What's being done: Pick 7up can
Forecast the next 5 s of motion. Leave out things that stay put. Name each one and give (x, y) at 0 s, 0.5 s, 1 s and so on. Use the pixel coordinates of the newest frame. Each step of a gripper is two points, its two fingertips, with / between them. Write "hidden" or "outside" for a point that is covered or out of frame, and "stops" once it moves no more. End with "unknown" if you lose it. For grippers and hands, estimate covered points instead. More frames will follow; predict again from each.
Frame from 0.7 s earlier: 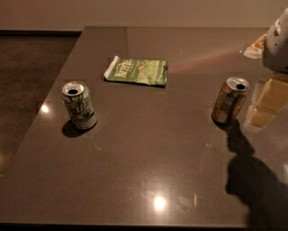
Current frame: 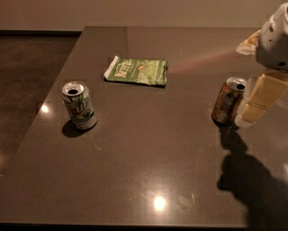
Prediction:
green and white 7up can: (80, 106) (80, 106) (80, 106) (80, 106) (80, 106) (80, 106) (80, 106) (80, 106) (80, 104) (80, 98) (80, 84)
robot gripper: (241, 124)/(238, 50) (210, 117)/(211, 47) (180, 110)/(183, 45) (151, 108)/(157, 47) (126, 116)/(135, 56) (103, 123)/(113, 64) (81, 126)/(97, 68) (71, 126)/(90, 71) (68, 118)/(83, 80) (69, 106)/(78, 82) (70, 92)/(78, 66)

